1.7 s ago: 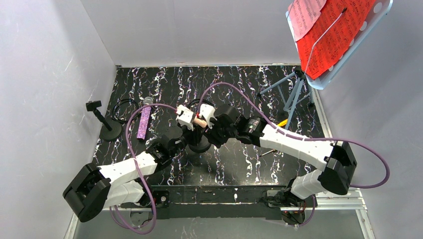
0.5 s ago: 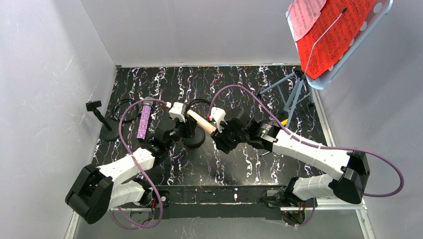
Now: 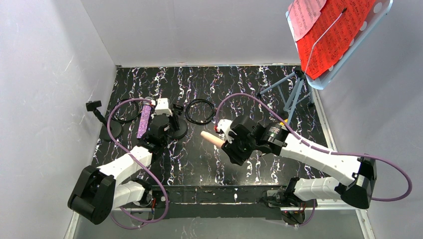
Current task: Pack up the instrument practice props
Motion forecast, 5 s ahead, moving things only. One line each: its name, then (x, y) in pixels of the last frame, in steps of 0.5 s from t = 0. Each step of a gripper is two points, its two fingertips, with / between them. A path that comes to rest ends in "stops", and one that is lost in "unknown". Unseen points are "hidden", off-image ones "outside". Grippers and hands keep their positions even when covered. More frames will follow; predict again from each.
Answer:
beige microphone: (219, 143) (221, 118) (216, 104) (205, 103) (198, 110) (192, 117) (189, 123) (187, 129) (187, 134) (187, 127) (182, 110)
black round-base microphone stand: (176, 123) (184, 129) (188, 132) stops
robot's left gripper: (172, 116)/(176, 116) (181, 120)/(184, 120) (181, 127)/(190, 129) (170, 125)/(183, 131) (168, 112)/(183, 130) (179, 107)/(189, 128) (186, 112)/(192, 131) (185, 118)/(188, 132) (184, 125)/(185, 135) (181, 127)/(182, 133) (170, 115)/(173, 121)
robot's right gripper: (231, 161)/(237, 151) (233, 139)/(242, 131) (224, 126)/(234, 118) (213, 125)/(222, 116) (210, 130)/(217, 119) (207, 136)/(211, 125) (205, 139)/(208, 127) (204, 144)/(205, 132) (204, 146)/(204, 134) (203, 146)/(203, 133) (207, 126)/(216, 103)

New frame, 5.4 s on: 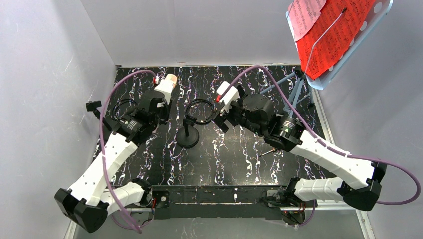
beige microphone: (166, 94) (158, 116) (157, 120) (157, 122) (155, 124) stops
robot's left gripper: (157, 110)/(163, 112) (156, 122)/(161, 122) (154, 126)/(160, 126) (153, 129)/(158, 130) (149, 128)/(157, 129) (144, 126)/(151, 127) (145, 120)/(152, 120) (143, 114)/(157, 114) (165, 123)/(179, 132) (179, 120)/(188, 129) (190, 122)/(194, 126)
robot's right gripper: (213, 116)/(228, 97) (223, 117)/(240, 101) (231, 120)/(250, 106) (232, 120)/(250, 106) (232, 120)/(250, 105) (231, 120)/(249, 106) (231, 120)/(250, 106) (227, 121)/(245, 107) (216, 124)/(231, 108) stops

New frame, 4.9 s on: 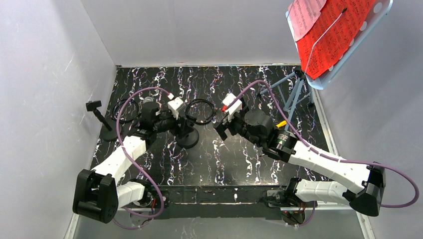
black round-base microphone stand: (188, 132) (194, 131) (173, 120) (141, 128) (116, 140) (103, 139) (101, 139) (97, 143) stops
robot's left gripper: (187, 121)/(193, 128) (192, 120)/(194, 122) (170, 110)/(174, 111) (132, 118)/(136, 118) (105, 137)/(109, 135) (96, 140)/(98, 137) (90, 137)/(93, 135) (83, 145)/(93, 133) (85, 141)/(99, 126) (105, 121)/(128, 113) (137, 112)/(159, 117)
robot's right gripper: (213, 123)/(228, 107) (212, 121)/(228, 106) (212, 121)/(229, 105) (212, 121)/(228, 105) (212, 123)/(227, 106) (214, 124)/(228, 107) (215, 125)/(229, 107) (215, 125)/(230, 107) (213, 122)/(229, 106) (211, 109)/(229, 95) (236, 93)/(257, 87)

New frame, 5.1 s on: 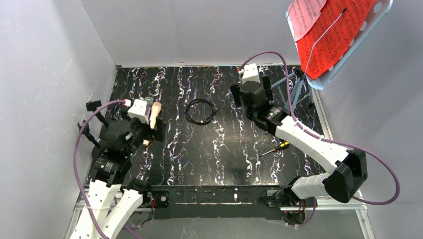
light blue tripod music stand: (321, 58) (321, 58) (321, 58) (320, 58) (319, 56) (298, 53) (274, 51) (266, 51) stops
pink sheet of music: (306, 15) (306, 15) (306, 15) (305, 15) (296, 15) (266, 16) (239, 19) (229, 22) stops
red sheet of music: (332, 35) (332, 35) (332, 35) (333, 35) (334, 33) (317, 31) (298, 29) (294, 29) stops
robot's left gripper: (144, 116)/(165, 122) (158, 125)/(176, 133) (161, 124)/(179, 132) (163, 124)/(181, 133) (163, 124)/(181, 133) (163, 124)/(181, 133) (163, 124)/(181, 133) (163, 124)/(181, 133) (163, 125)/(181, 134) (163, 117)/(182, 124) (171, 93)/(191, 99)
robot's right gripper: (241, 92)/(263, 88) (263, 88)/(282, 89) (275, 79)/(288, 86) (279, 79)/(286, 84) (274, 79)/(277, 81) (254, 80)/(256, 81) (235, 85)/(238, 85) (230, 92)/(233, 92) (227, 100)/(234, 98) (230, 106)/(247, 101) (243, 101)/(263, 93)

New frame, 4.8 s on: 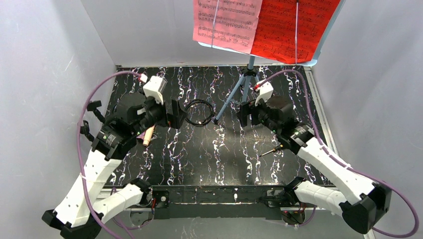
robot's left gripper: (167, 105)/(186, 112) (176, 73)/(196, 78) (185, 43)/(205, 47) (171, 31)/(184, 31) (184, 35)/(192, 34) (188, 35)/(194, 35) (192, 39)/(196, 38) (193, 36)/(197, 35) (195, 36)/(196, 35) stops
robot's right gripper: (236, 112)/(254, 105) (248, 82)/(269, 72) (232, 58)/(255, 50) (222, 43)/(244, 34) (206, 38)/(221, 32) (207, 18)/(220, 16) (206, 17)/(216, 16) (205, 15)/(213, 15) stops

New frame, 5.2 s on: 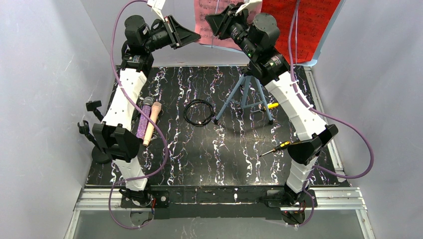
pink sheet of music: (227, 24) (226, 24) (213, 23) (191, 25) (165, 34) (148, 82) (152, 108) (171, 105) (194, 86) (193, 105) (181, 127)
robot's left gripper: (199, 36)/(199, 36) (199, 35)/(199, 35) (186, 37)/(186, 37) (161, 41)/(161, 41) (148, 57)/(148, 57) (153, 81)/(153, 81) (159, 94)/(159, 94) (173, 79)/(173, 79) (182, 72)/(182, 72) (176, 119)/(176, 119) (167, 145)/(167, 145)
robot's right gripper: (207, 15)/(210, 14) (208, 15)/(209, 15) (209, 15)/(209, 15) (209, 15)/(210, 15) (209, 16)/(212, 16) (208, 20)/(218, 19) (217, 26)/(235, 19) (240, 56)/(261, 43) (255, 70)/(278, 58) (250, 81)/(272, 69) (247, 85)/(269, 72)

